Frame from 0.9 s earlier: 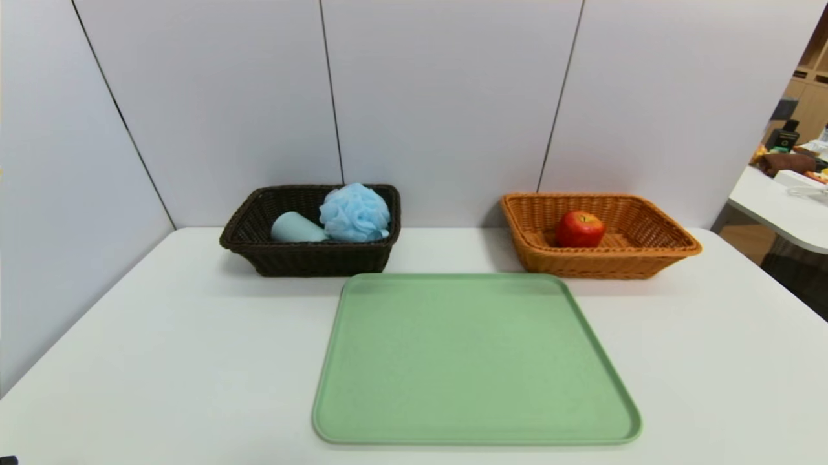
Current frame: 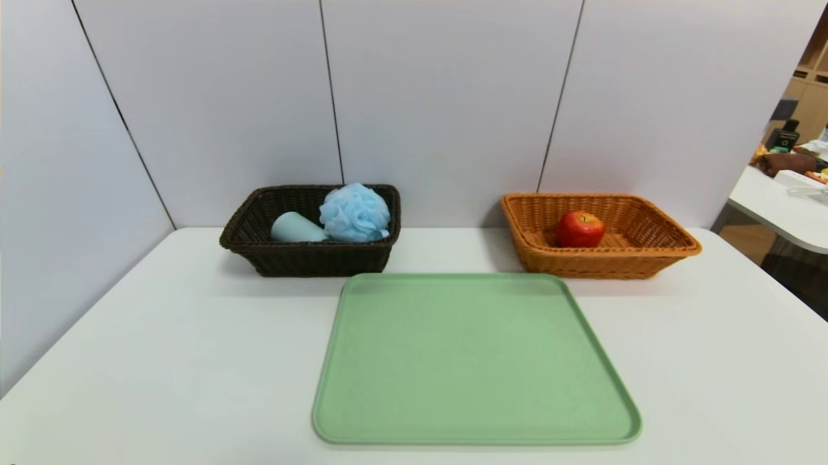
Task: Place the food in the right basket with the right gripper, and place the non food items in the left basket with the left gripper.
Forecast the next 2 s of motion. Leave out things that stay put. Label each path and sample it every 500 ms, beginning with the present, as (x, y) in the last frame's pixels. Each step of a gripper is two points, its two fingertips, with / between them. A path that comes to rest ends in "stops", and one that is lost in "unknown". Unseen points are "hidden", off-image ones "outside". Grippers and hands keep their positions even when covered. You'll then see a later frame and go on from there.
robot's right gripper: outside outside/(364, 149) outside outside outside

